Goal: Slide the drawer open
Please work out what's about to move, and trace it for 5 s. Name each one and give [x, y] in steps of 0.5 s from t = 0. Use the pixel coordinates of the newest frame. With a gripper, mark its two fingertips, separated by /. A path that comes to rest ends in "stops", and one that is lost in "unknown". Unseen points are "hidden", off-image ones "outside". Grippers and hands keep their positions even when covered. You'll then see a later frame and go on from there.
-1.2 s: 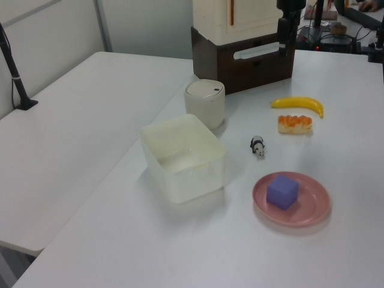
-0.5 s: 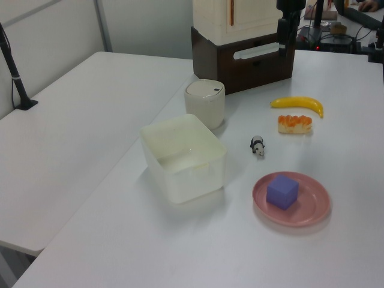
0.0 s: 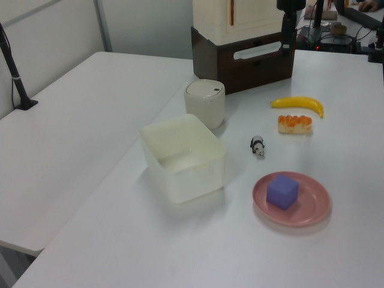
gripper: [289, 43]/[286, 55] [285, 43]/[293, 54] [277, 40]/[287, 51] [264, 48]/[272, 63] [258, 47]/[265, 64] [256, 52]/[263, 68] [258, 52]/[264, 67] [259, 55]/[261, 60] [259, 57]/[261, 59] [260, 58]/[262, 60] [263, 62]/[264, 65]

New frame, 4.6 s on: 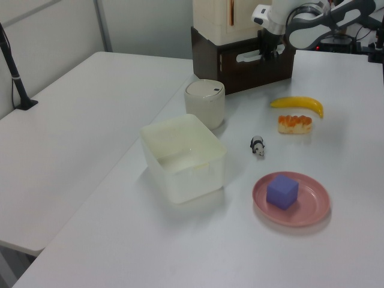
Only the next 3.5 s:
dark brown drawer with white handle: [259, 54] [260, 57] [261, 59] stops
gripper: [261, 58]/[262, 61] [263, 63]/[264, 66] [264, 66]/[265, 69] [266, 68]/[267, 71] [258, 65]/[267, 80] [263, 72]/[268, 90] [279, 55]/[275, 70] [284, 56]/[278, 70]

